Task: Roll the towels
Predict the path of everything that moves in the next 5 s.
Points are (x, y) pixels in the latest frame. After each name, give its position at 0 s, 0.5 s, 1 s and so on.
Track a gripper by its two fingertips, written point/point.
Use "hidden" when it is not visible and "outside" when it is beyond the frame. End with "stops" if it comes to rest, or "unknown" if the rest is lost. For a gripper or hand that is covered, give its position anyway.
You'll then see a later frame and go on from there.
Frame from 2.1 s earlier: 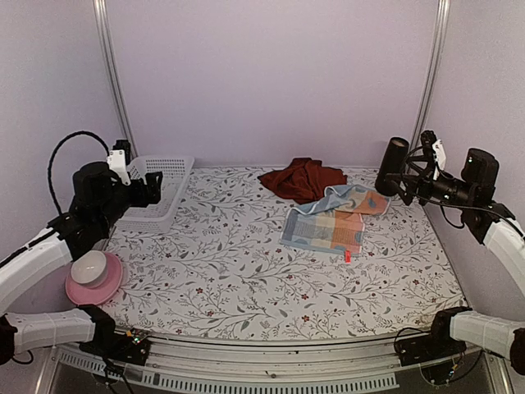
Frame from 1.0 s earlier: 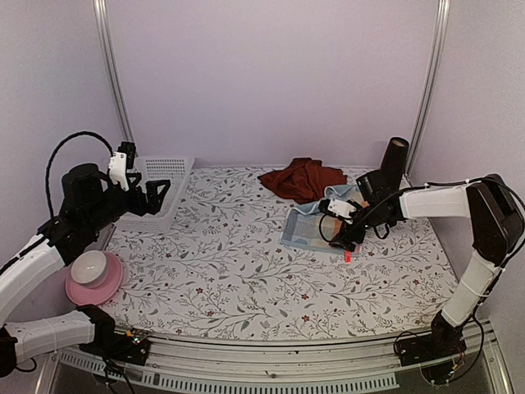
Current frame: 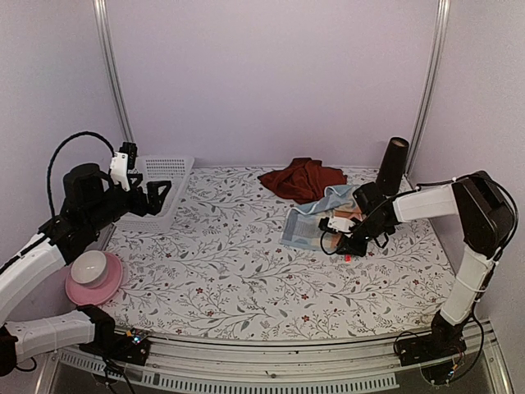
blue and orange polka-dot towel: (332, 220) (333, 215) (334, 216) (336, 217) (338, 218) (339, 219) (327, 226) (312, 231) (305, 234) stops
robot's left gripper: (143, 177)/(171, 184) (156, 181)/(180, 191) (214, 189)/(235, 213) (277, 214)/(297, 245) (300, 223)/(315, 249) (313, 233)/(313, 234) (288, 221)/(288, 221) (250, 219)/(250, 219) (247, 224)/(247, 224) (249, 222)/(249, 223) (240, 224)/(243, 226)
robot's right gripper: (338, 252)/(340, 247) (336, 233)/(337, 232) (328, 225)/(328, 224) (325, 232)/(325, 231) (326, 233)/(326, 233) (326, 235)/(326, 234) (329, 245)/(326, 227) (336, 257)/(335, 230) (320, 276)/(318, 243) (304, 269)/(305, 248) (307, 255)/(307, 254)

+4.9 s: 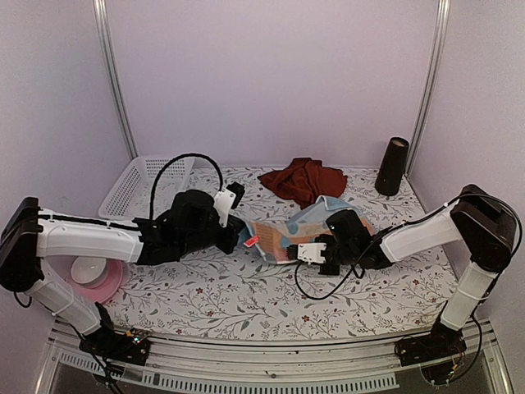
blue and orange polka-dot towel: (305, 234) (308, 237) (312, 239) (311, 240) (310, 240) (308, 240) (308, 240) (306, 236) (289, 231) (272, 225) (266, 223)
robot's left gripper: (242, 222)/(244, 223) (235, 239)/(255, 257) (287, 252)/(302, 279) (297, 270)/(305, 293) (303, 277)/(308, 297) (308, 281)/(310, 292) (308, 284)/(308, 284) (281, 235)/(281, 235) (257, 204)/(257, 204) (233, 188)/(233, 188) (215, 185)/(215, 186)
robot's right gripper: (306, 258)/(306, 257) (316, 231)/(316, 230) (321, 227)/(321, 226) (325, 228)/(325, 228) (326, 229)/(326, 228) (326, 229)/(326, 228) (326, 231)/(326, 230) (323, 240)/(327, 228) (324, 257)/(330, 233) (329, 245)/(335, 222) (346, 239)/(351, 224)

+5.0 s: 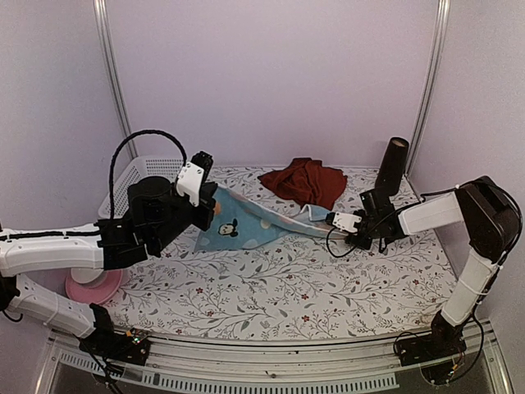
blue and orange polka-dot towel: (266, 223) (269, 227) (271, 231) (271, 231) (281, 230) (283, 241) (289, 228) (281, 200) (285, 219) (290, 249) (285, 239)
robot's left gripper: (215, 185)/(215, 186) (213, 188)/(213, 188) (214, 192)/(214, 192) (213, 194)/(214, 194) (198, 187)/(198, 187) (202, 199)/(202, 199) (216, 195)/(216, 195) (201, 173)/(201, 173) (187, 185)/(187, 185) (208, 203)/(208, 203) (215, 195)/(215, 195)
robot's right gripper: (346, 239)/(351, 224) (355, 237)/(357, 228) (353, 248)/(354, 244) (354, 237)/(354, 236) (380, 184)/(381, 183) (383, 183)/(383, 182) (372, 190)/(373, 189) (380, 166)/(380, 166) (401, 183)/(402, 182) (378, 209)/(378, 208) (362, 206)/(363, 206)

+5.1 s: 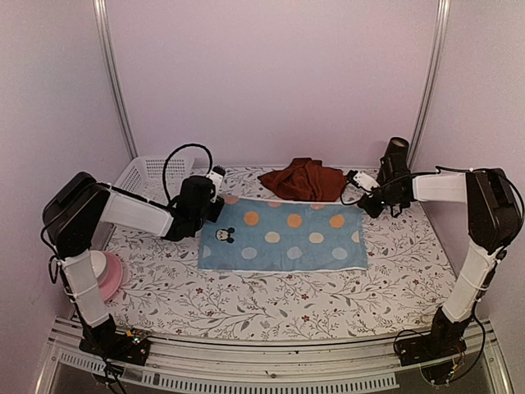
blue and orange polka-dot towel: (283, 236) (282, 240) (281, 247) (281, 251) stops
robot's left gripper: (210, 194)/(210, 194) (207, 197)/(207, 197) (204, 211)/(204, 211) (203, 228)/(204, 228) (203, 236)/(203, 236) (202, 245)/(202, 245) (200, 250)/(200, 251) (197, 254)/(202, 259) (188, 240)/(207, 259) (189, 230)/(206, 244) (207, 236)/(212, 241)
robot's right gripper: (359, 205)/(359, 204) (364, 219)/(365, 218) (367, 234)/(367, 233) (366, 248)/(366, 248) (367, 260)/(367, 259) (367, 261)/(368, 260) (365, 269)/(365, 267) (363, 267)/(363, 263) (365, 274)/(367, 253) (362, 260)/(364, 238) (348, 247)/(349, 242)

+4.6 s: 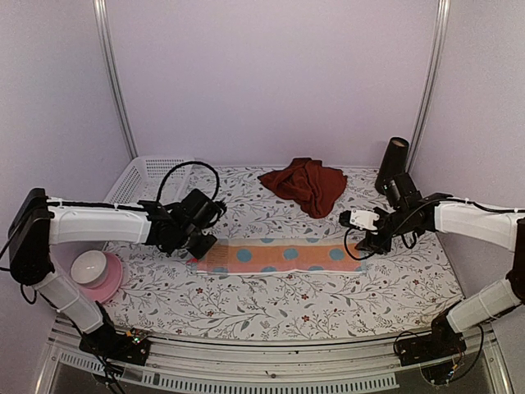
robot's left gripper: (195, 231)/(208, 243) (206, 238)/(210, 242) (201, 234)/(212, 244) (196, 211)/(220, 231) (187, 215)/(211, 236) (186, 222)/(207, 243) (185, 222)/(207, 243) (185, 223)/(206, 244) stops
robot's right gripper: (356, 249)/(359, 231) (349, 247)/(351, 242) (349, 247)/(352, 241) (336, 207)/(349, 183) (321, 212)/(334, 188) (325, 188)/(339, 167) (352, 176)/(366, 152) (355, 229)/(370, 206) (358, 248)/(371, 236) (353, 254)/(362, 247) (352, 252)/(357, 248)

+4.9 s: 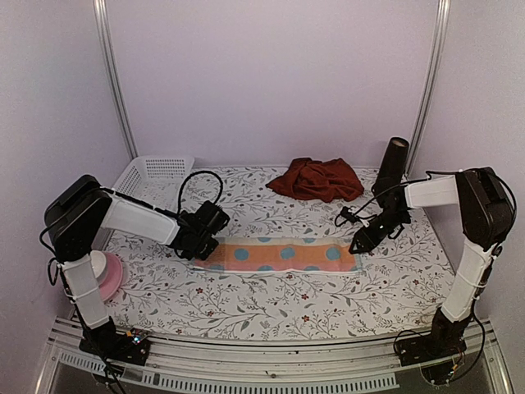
blue and orange polka-dot towel: (277, 255) (277, 254) (278, 254) (278, 254) (306, 247) (314, 245) (316, 245) (316, 245) (320, 244) (322, 243) (313, 243)
robot's right gripper: (352, 253)/(356, 248) (358, 245)/(368, 236) (355, 250)/(368, 236) (355, 250)/(369, 233) (384, 233)/(403, 216) (389, 237)/(409, 226) (384, 247)/(401, 242) (388, 244)/(396, 242) (391, 241)/(392, 241) (395, 224)/(396, 224) (369, 224)/(369, 223)

